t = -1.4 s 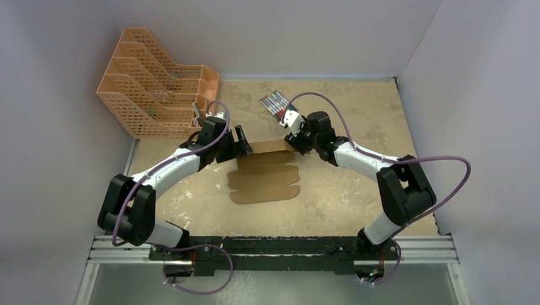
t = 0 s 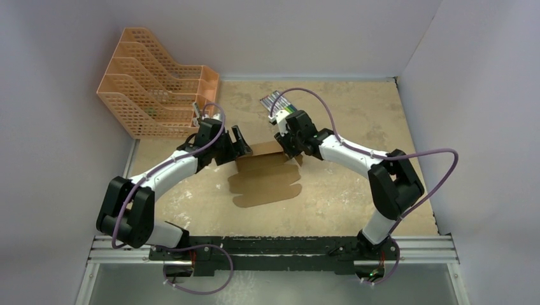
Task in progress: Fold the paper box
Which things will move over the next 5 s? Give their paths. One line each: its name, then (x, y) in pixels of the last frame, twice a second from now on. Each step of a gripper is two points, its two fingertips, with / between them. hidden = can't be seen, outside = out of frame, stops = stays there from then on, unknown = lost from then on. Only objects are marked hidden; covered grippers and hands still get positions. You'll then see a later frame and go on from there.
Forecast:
robot's right gripper: (285, 151)/(290, 146) (286, 151)/(290, 148) (283, 155)/(289, 152) (283, 160)/(293, 155) (276, 162)/(284, 157) (278, 164)/(287, 154) (298, 147)/(310, 137) (307, 149)/(316, 141) (290, 160)/(298, 149) (283, 165)/(292, 154) (280, 162)/(289, 152)

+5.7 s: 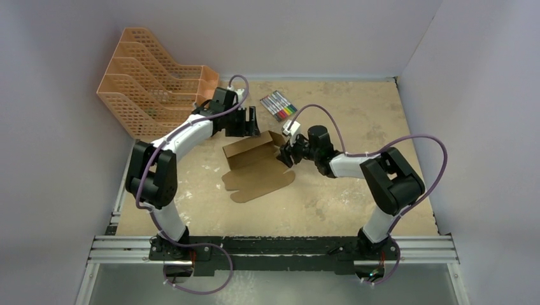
brown cardboard box: (257, 166) (256, 167) (255, 168) (255, 168) (243, 173) (240, 174) (238, 176) (244, 174) (247, 169) (241, 165) (234, 161)
robot's left gripper: (244, 135)/(260, 134) (249, 136)/(263, 136) (249, 137)/(263, 137) (247, 139)/(262, 139) (243, 141)/(258, 140) (195, 135)/(217, 129) (204, 159)/(222, 152) (213, 162)/(230, 155) (219, 163)/(234, 157) (222, 168)/(237, 163) (210, 138)/(228, 134)
robot's right gripper: (276, 156)/(284, 146) (274, 158)/(281, 147) (296, 144)/(304, 133) (289, 144)/(296, 134) (276, 155)/(282, 144) (274, 154)/(280, 143) (271, 158)/(276, 146) (263, 163)/(267, 150) (260, 153)/(264, 143) (260, 148)/(261, 145) (256, 147)/(258, 143)

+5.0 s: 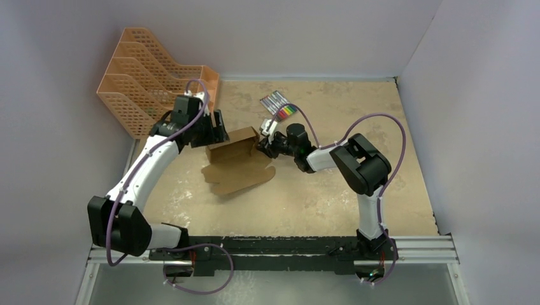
brown cardboard box: (236, 161) (228, 161) (229, 161) (237, 161) (249, 163) (257, 162) (254, 158) (254, 158) (262, 162) (266, 164) (267, 165)
robot's left gripper: (211, 143)/(229, 139) (209, 122)/(228, 120) (219, 131)/(237, 130) (229, 133)/(244, 132) (238, 140)/(251, 139) (234, 139)/(249, 138) (224, 130)/(240, 128) (231, 133)/(246, 130) (244, 141)/(256, 139) (246, 143)/(257, 141) (247, 145)/(257, 144)
robot's right gripper: (256, 147)/(258, 143) (254, 148)/(256, 144) (250, 147)/(252, 141) (246, 149)/(249, 143) (248, 144)/(251, 140) (249, 146)/(250, 144) (251, 150)/(253, 147) (274, 137)/(279, 130) (270, 126)/(275, 118) (268, 128)/(270, 123) (265, 129)/(267, 123)

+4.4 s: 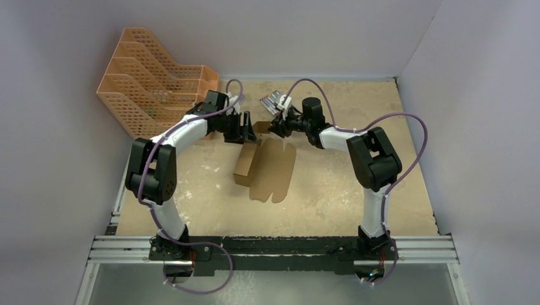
robot's right gripper: (268, 128)/(271, 123) (265, 129)/(267, 124) (265, 128)/(268, 121) (266, 129)/(271, 118) (264, 126)/(267, 115) (269, 133)/(269, 130) (273, 139)/(273, 139) (269, 148)/(269, 147) (264, 156)/(265, 150) (269, 153)/(269, 146) (288, 144)/(288, 137)

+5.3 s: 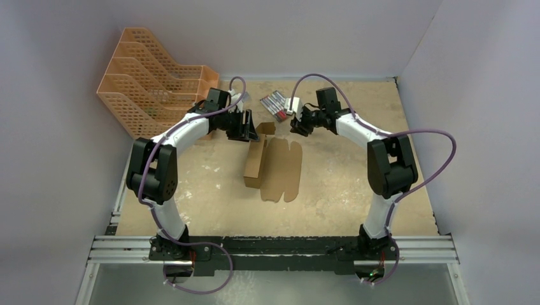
brown cardboard box: (273, 165) (273, 165) (273, 166) (281, 164) (283, 157) (276, 164) (273, 170) (275, 169) (278, 179) (276, 190) (276, 190)
robot's left gripper: (249, 140)/(259, 139) (250, 143)/(259, 142) (251, 146)/(260, 145) (254, 147)/(262, 147) (256, 149)/(265, 149) (245, 137)/(257, 135) (248, 135)/(260, 133) (230, 151)/(244, 145) (249, 160)/(262, 154) (253, 135)/(267, 132) (247, 151)/(261, 150)
robot's right gripper: (290, 131)/(291, 123) (278, 117)/(281, 109) (268, 132)/(269, 125) (267, 143)/(268, 135) (264, 142)/(264, 134) (259, 156)/(260, 148) (261, 158)/(263, 149) (278, 158)/(281, 150) (269, 185)/(273, 177) (276, 177)/(285, 163) (291, 148)/(299, 136)

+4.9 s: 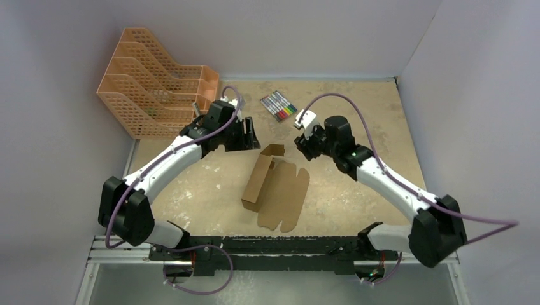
robot's left gripper: (246, 148)/(260, 146) (248, 164)/(264, 167) (252, 170)/(268, 174) (253, 168)/(266, 172) (254, 165)/(266, 167) (256, 165)/(270, 168) (240, 143)/(256, 141) (247, 154)/(261, 151) (248, 170)/(265, 169) (244, 175)/(262, 176) (247, 172)/(261, 174)
robot's right gripper: (297, 147)/(306, 136) (280, 150)/(286, 138) (280, 149)/(281, 146) (283, 148)/(283, 148) (283, 159)/(283, 159) (277, 163)/(278, 162) (276, 164)/(276, 163) (274, 164)/(274, 162) (274, 163)/(274, 162) (272, 165)/(272, 164) (268, 169)/(268, 168)

